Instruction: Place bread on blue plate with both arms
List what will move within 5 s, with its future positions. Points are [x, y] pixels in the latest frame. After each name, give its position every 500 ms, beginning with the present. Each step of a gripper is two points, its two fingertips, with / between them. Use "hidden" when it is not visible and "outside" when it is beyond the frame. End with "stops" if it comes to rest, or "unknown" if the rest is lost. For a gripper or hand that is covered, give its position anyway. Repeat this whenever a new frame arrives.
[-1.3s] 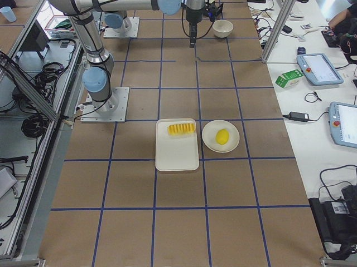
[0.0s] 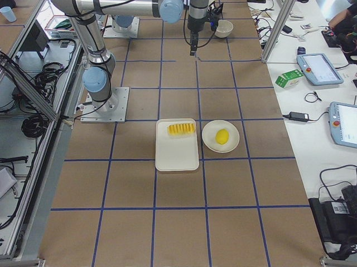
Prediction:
yellow ridged bread: [181, 129] [181, 129] [181, 129] [181, 129] [181, 129] [181, 129] [183, 125] [186, 115] [190, 103] [193, 82] [193, 75]
blue plate: hidden [187, 1] [187, 1] [187, 1] [187, 1] [187, 1] [187, 1] hidden hidden [185, 28] [186, 41]
right gripper: [192, 56]/[193, 52] [195, 87]/[196, 83] [193, 108]/[194, 104] [189, 123]/[190, 118] [186, 136]/[186, 131] [185, 135]/[186, 130] [186, 130]/[187, 125] [190, 118]/[190, 114] [193, 105]/[194, 101] [196, 84]/[196, 81] [195, 76]/[196, 73]
left gripper: outside outside outside outside outside outside outside outside outside [185, 21]/[185, 18] [186, 33]/[186, 30]

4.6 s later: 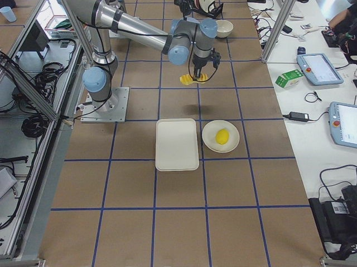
yellow ridged bread: [194, 78] [193, 74] [192, 68] [194, 57] [193, 51] [190, 52] [189, 55] [188, 57] stops
blue plate: [185, 28] [187, 44] [188, 59] stops
right gripper: [196, 80]/[197, 77] [195, 75]/[196, 72] [194, 70]/[195, 67] [196, 59]/[196, 56] [195, 52]/[195, 49] [192, 53]/[192, 51] [191, 56]/[191, 53] [190, 58]/[190, 55] [189, 59]/[190, 56] [191, 58]/[192, 55] [193, 57]/[194, 54]
left gripper: [185, 21]/[185, 18] [186, 36]/[186, 33] [187, 51]/[187, 48] [188, 51]/[188, 48] [188, 50]/[188, 47] [188, 49]/[188, 46] outside outside outside outside outside

